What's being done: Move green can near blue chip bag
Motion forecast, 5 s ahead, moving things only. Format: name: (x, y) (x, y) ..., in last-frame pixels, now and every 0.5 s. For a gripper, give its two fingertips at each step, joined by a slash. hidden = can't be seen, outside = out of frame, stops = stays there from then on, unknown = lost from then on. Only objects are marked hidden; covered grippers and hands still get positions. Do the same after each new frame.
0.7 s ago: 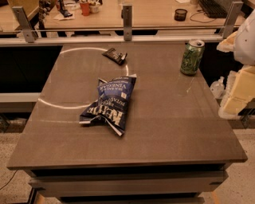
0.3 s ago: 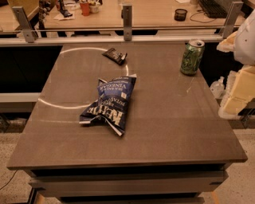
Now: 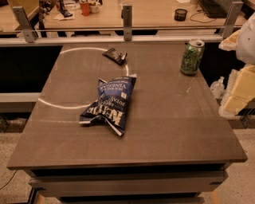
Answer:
robot gripper: (225, 114)/(220, 47) (227, 109)/(242, 45) (229, 108)/(252, 54) (229, 109)/(253, 67) (227, 109)/(253, 76) (227, 108)/(253, 78) (228, 108)/(253, 78) (214, 95)/(253, 70) (203, 84)/(247, 64) (193, 76)/(235, 59) (186, 72)/(225, 54)

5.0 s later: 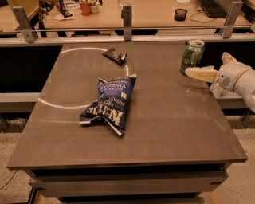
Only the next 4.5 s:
green soda can: (192, 57) (192, 57) (192, 58) (191, 58) (191, 58) (191, 56) (188, 57) (181, 61) (171, 67) (161, 72)
robot gripper: (186, 72)/(225, 54) (181, 68)/(217, 49) (179, 65)/(210, 49) (180, 62)/(203, 50) (180, 60)/(197, 51) (180, 58)/(197, 50) (177, 59)/(194, 50) (170, 64)/(188, 53) (160, 71)/(177, 58) (150, 77)/(166, 63)

